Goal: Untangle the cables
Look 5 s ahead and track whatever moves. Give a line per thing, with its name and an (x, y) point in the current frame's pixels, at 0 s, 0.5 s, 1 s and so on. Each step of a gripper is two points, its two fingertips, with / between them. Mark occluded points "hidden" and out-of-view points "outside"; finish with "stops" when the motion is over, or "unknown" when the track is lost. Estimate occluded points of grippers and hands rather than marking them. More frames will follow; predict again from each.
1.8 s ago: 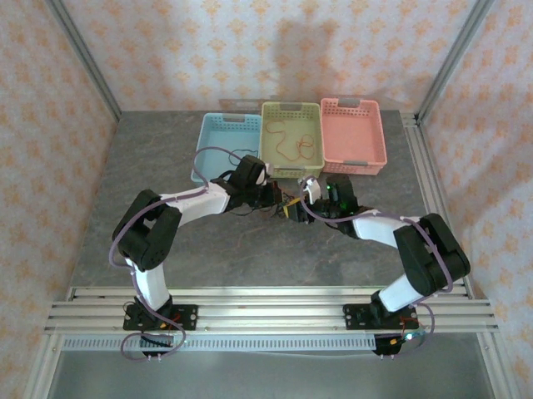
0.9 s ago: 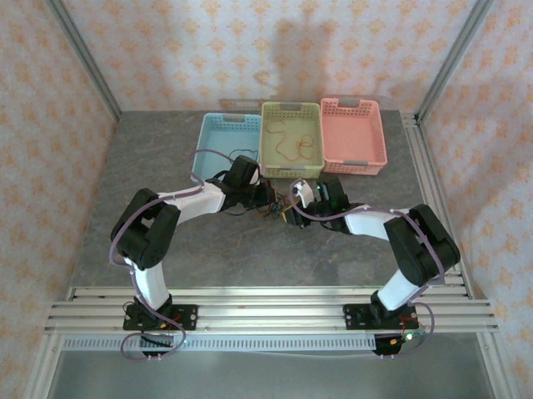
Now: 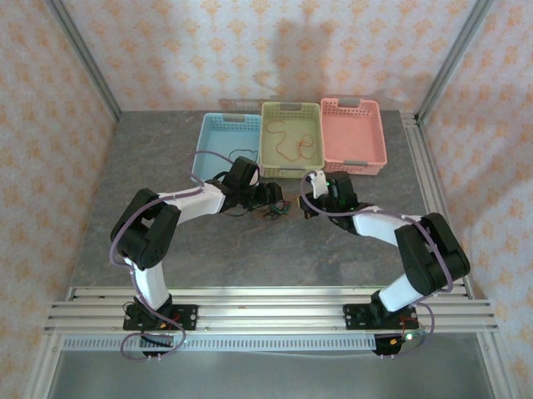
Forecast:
black cable: (277, 207) (277, 207) (277, 207) (277, 207) (277, 207) (277, 206) (278, 206) (280, 206) (281, 206) (285, 204) (301, 195)
black cable: (274, 207) (274, 207) (274, 207) (274, 207) (274, 207) (274, 207) (274, 207) (276, 208) (277, 208) (280, 205) (293, 198)
green cable: (277, 210) (277, 210) (277, 210) (277, 210) (277, 210) (277, 210) (278, 211) (279, 211) (281, 211) (291, 213) (293, 207)
orange cable: (277, 207) (277, 207) (277, 207) (277, 207) (277, 207) (277, 207) (278, 205) (281, 204) (281, 204) (285, 202) (299, 196)
robot's left gripper: (267, 201)/(281, 196) (267, 201)/(281, 196) (272, 199)/(275, 198) (274, 199)/(274, 199) (273, 199)/(274, 199) (273, 199)/(274, 199) (264, 198)/(279, 194) (270, 205)/(284, 201) (274, 206)/(283, 204) stops
robot's right gripper: (299, 199)/(300, 199) (296, 199)/(301, 197) (286, 207)/(289, 205) (284, 208)/(293, 204) (289, 200)/(298, 196) (286, 202)/(291, 200) (290, 199)/(290, 199) (295, 195)/(295, 195) (297, 193)/(297, 193) (300, 192)/(300, 192) (328, 184)/(328, 184)

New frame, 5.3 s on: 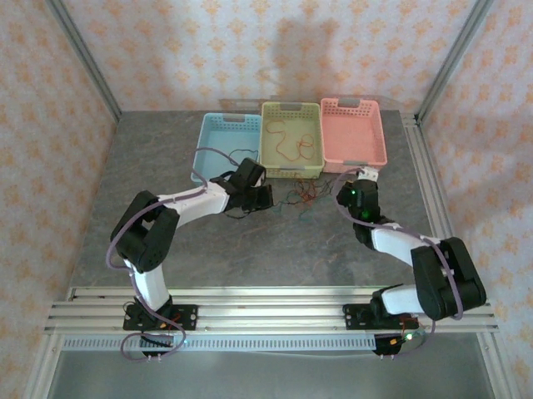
black cable: (311, 190) (317, 189) (325, 187) (347, 146) (369, 105) (383, 78) (409, 76) (427, 110) (337, 166) (341, 180) (341, 185)
black cable: (301, 194) (278, 194) (273, 192) stops
green cable: (294, 203) (270, 198) (265, 196) stops
orange cable: (307, 192) (293, 196) (289, 197) (292, 197) (295, 196) (294, 195) (293, 195) stops
robot's left gripper: (270, 202)/(270, 202) (246, 197)/(246, 197) (240, 192)/(240, 192) (242, 193)/(242, 193) (242, 194)/(242, 194) stops
robot's right gripper: (350, 183)/(350, 183) (370, 183)/(370, 183) (381, 184)/(381, 184) (409, 113)/(409, 113) (448, 35)/(448, 35) outside outside outside (363, 143)/(363, 143) (386, 175)/(391, 177) (361, 184)/(378, 191)

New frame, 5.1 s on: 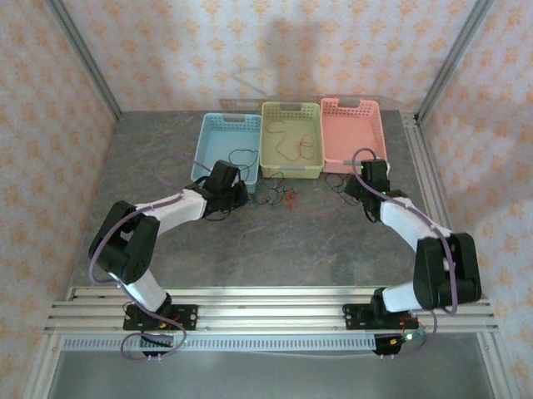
black cable: (341, 185) (341, 185) (341, 185) (342, 178) (338, 168) (325, 154) (312, 141) (261, 153) (219, 163) stops
robot's right gripper: (354, 184)/(371, 191) (348, 168)/(362, 176) (348, 171)/(360, 179) (353, 175)/(353, 175) (395, 130)/(395, 130) (419, 119)/(419, 119) (322, 115)/(322, 115) (251, 105)/(251, 105) (244, 138)/(253, 142) (301, 139)/(314, 139) (281, 193)/(292, 189)

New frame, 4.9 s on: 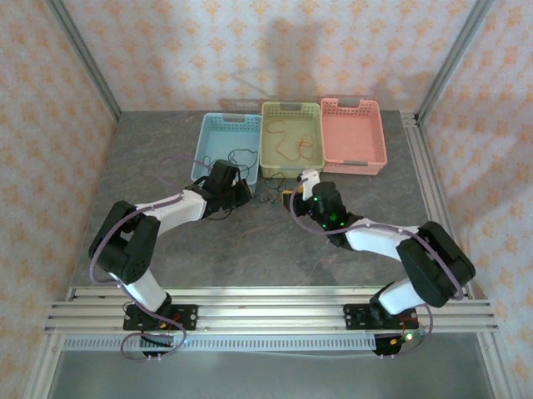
black cable: (272, 189) (274, 187) (273, 187) (269, 189) (266, 191) (268, 191) (273, 190) (278, 188) (279, 189) (281, 190) (286, 188)
robot's left gripper: (248, 195)/(248, 195) (257, 190)/(257, 190) (253, 186)/(253, 186) (241, 186)/(241, 186) (237, 187)/(237, 187) (241, 187)/(241, 187) (254, 186)/(254, 186) (259, 187)/(259, 187) (260, 187)/(260, 187) (264, 187)/(264, 187) (254, 188)/(271, 186)
robot's right gripper: (286, 192)/(298, 187) (283, 187)/(296, 183) (290, 185)/(305, 183) (289, 190)/(302, 188) (288, 195)/(298, 194) (290, 197)/(299, 196) (284, 190)/(296, 188) (278, 196)/(287, 194) (270, 200)/(282, 196) (280, 196)/(280, 196) (295, 191)/(295, 191)

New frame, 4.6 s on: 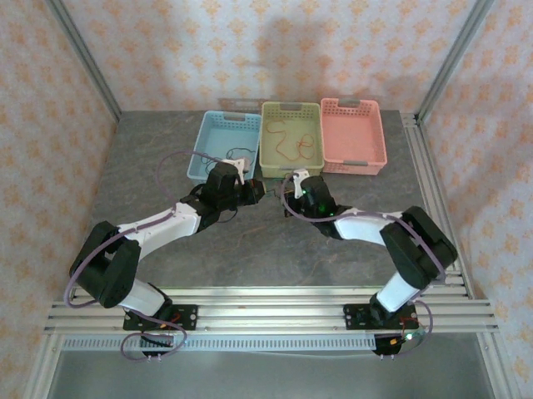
black cable: (281, 190) (287, 187) (291, 185) (293, 184) (294, 183) (295, 183) (295, 183) (295, 183) (297, 183) (311, 190) (310, 189)
green cable: (274, 195) (275, 199) (277, 202) (282, 203) (287, 204) (288, 205) (289, 205) (291, 205) (297, 199) (256, 191) (232, 165)
orange cable: (290, 202) (287, 200) (286, 199) (288, 198) (290, 197) (292, 198) (293, 199) (293, 199) (294, 196) (278, 199) (249, 174)
robot's left gripper: (263, 187)/(264, 187) (253, 188)/(269, 185) (253, 194)/(270, 191) (260, 201)/(271, 200) (263, 203)/(277, 202) (277, 194)/(292, 196) (272, 195)/(285, 198) (277, 198)/(284, 199) (280, 199)/(280, 199) (246, 185)/(246, 185) (215, 178)/(215, 178)
robot's right gripper: (284, 195)/(285, 195) (298, 190)/(298, 190) (308, 185)/(308, 185) (312, 185)/(312, 185) (320, 183)/(320, 183) (320, 183)/(320, 183) (319, 183)/(320, 183) (319, 183)/(319, 183) (319, 183)/(320, 183) (349, 184)/(349, 184) (382, 190)/(382, 190)

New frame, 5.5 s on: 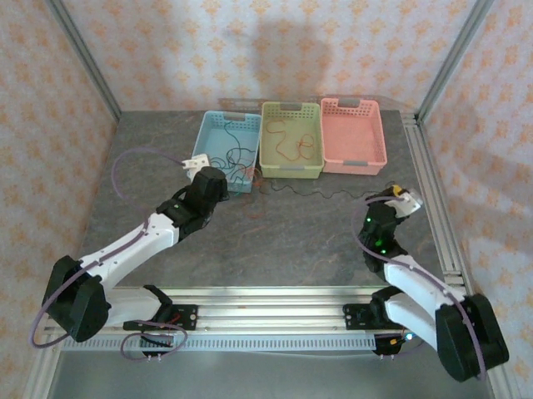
black cable: (327, 191) (356, 192) (320, 198) (308, 203) (302, 206) (302, 206) (302, 206) (302, 206) (303, 206) (317, 203) (336, 199)
green cable: (233, 166) (231, 166) (233, 168) (234, 168) (234, 169) (234, 169) (234, 168) (235, 168) (235, 168) (235, 173) (236, 180)
orange cable: (253, 188) (264, 192) (260, 186) (257, 184) (254, 183) (254, 183) (254, 183) (254, 183) (254, 183) (268, 177) (286, 170)
robot's right gripper: (398, 188)/(398, 188) (452, 194)/(452, 194) (392, 194)/(397, 198) (365, 184)/(374, 188) (292, 183)/(303, 180) (296, 192)/(306, 188) (293, 191)/(304, 187) (296, 195)/(307, 189) (301, 197)/(305, 194) (316, 183)/(316, 183) (391, 193)/(391, 193)

